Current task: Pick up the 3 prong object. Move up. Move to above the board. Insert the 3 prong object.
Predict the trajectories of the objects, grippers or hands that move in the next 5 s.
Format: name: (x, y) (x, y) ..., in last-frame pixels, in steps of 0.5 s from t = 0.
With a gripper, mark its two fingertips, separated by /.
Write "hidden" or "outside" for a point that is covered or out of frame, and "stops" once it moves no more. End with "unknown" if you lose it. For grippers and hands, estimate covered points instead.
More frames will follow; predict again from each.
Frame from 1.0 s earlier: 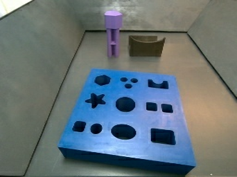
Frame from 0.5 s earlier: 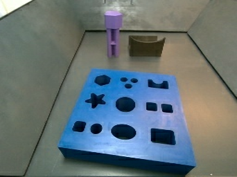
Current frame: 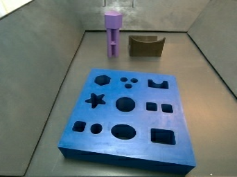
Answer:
purple three-prong peg: (113, 33) (113, 33) (113, 33) (113, 32) (113, 32) (113, 32) (112, 28) (111, 14) (108, 0) stops
gripper: (133, 8)/(107, 7) (130, 13)/(105, 12) (129, 23)/(104, 20) (127, 28)/(103, 25) (120, 27)/(110, 25) (120, 26)/(109, 25) (121, 22)/(110, 22) (120, 7)/(108, 6) outside outside outside

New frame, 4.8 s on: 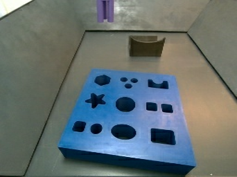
purple three-prong peg: (105, 0) (113, 0) (120, 0) (128, 3) (137, 18) (134, 36) (132, 47) (130, 50) (132, 54) (132, 61) (130, 69)
gripper: outside outside outside outside (149, 4)/(130, 5) (144, 24)/(128, 27) (141, 36)/(127, 40) (138, 40)/(125, 44) (142, 40)/(129, 44) (140, 49)/(128, 54) (138, 59)/(127, 63)

